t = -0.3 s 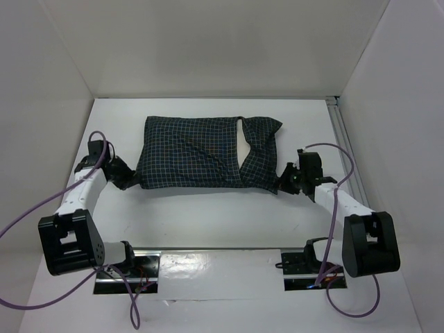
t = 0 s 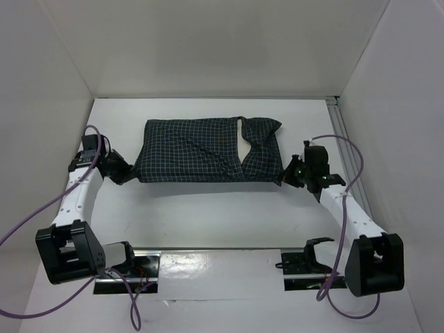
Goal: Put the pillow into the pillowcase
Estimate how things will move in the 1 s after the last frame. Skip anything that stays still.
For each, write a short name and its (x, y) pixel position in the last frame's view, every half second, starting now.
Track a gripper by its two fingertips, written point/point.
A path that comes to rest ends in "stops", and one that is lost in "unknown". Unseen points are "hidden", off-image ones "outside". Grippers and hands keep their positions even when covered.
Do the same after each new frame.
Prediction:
dark plaid pillowcase with white pillow inside: (210, 151) (213, 154) (215, 161)
robot's left gripper: (137, 174)/(137, 174) (118, 123)/(118, 123) (130, 131)/(130, 130)
robot's right gripper: (280, 177)/(280, 177) (309, 120)/(309, 120) (299, 120)/(312, 126)

